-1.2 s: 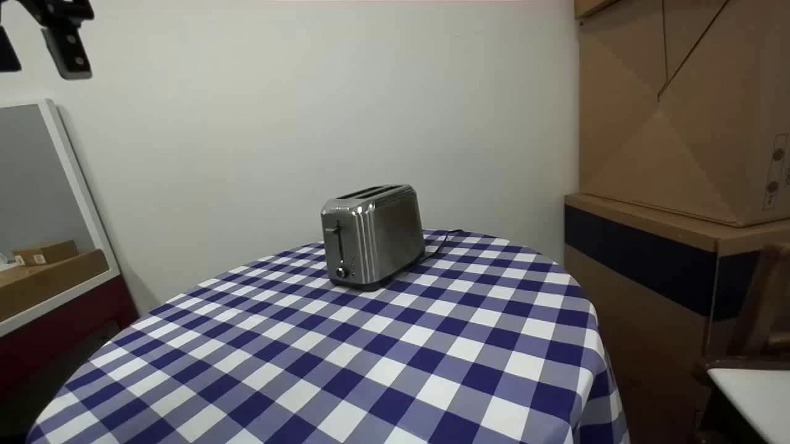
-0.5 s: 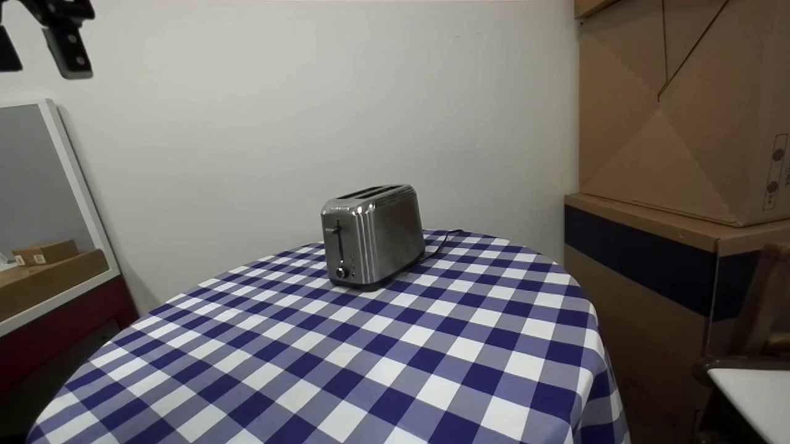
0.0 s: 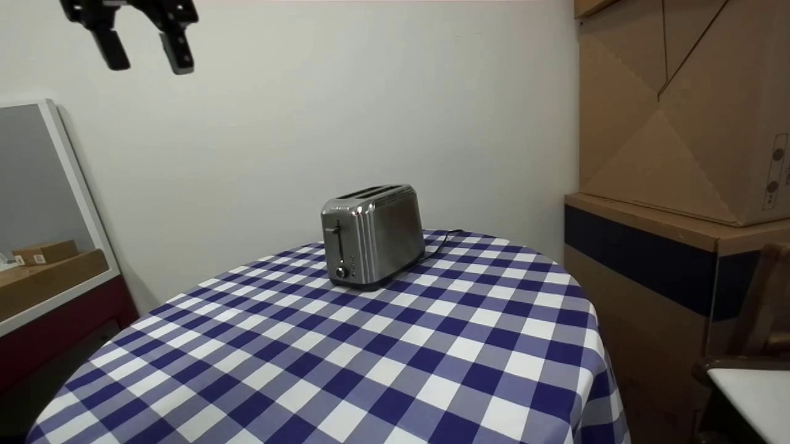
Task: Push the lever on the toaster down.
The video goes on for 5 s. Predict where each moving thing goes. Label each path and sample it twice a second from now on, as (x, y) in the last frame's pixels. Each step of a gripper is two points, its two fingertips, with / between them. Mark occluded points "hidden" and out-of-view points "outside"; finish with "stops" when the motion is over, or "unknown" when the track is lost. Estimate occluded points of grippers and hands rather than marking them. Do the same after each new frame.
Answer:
toaster lever: (332, 229) (332, 229) (332, 229) (332, 229) (332, 229) (332, 229) (332, 230) (333, 237) (336, 257) stops
gripper: (185, 75)/(129, 72) (267, 107)/(220, 102) (315, 148)/(276, 144) (329, 172)/(303, 170) (321, 181)/(317, 180) (326, 188)/(326, 188) (331, 208)/(331, 208) (332, 235)/(332, 235) (336, 259)/(335, 259) (335, 258)/(334, 258) (316, 234)/(316, 234)

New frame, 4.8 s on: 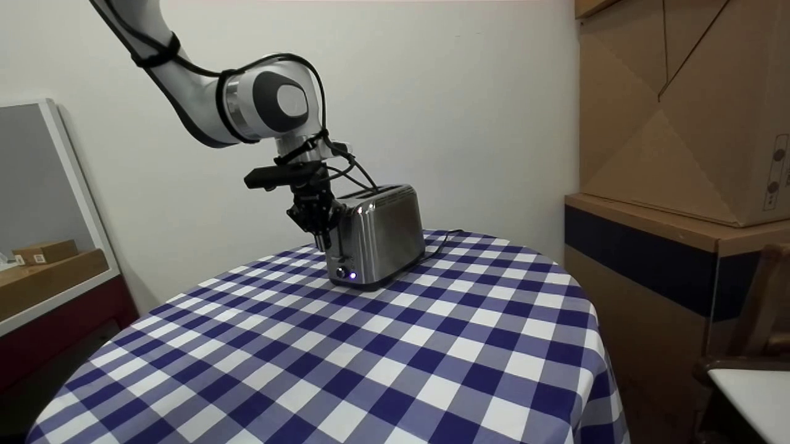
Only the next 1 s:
gripper: (326, 252)/(326, 252) (289, 208)/(289, 208) (230, 181)/(215, 179)

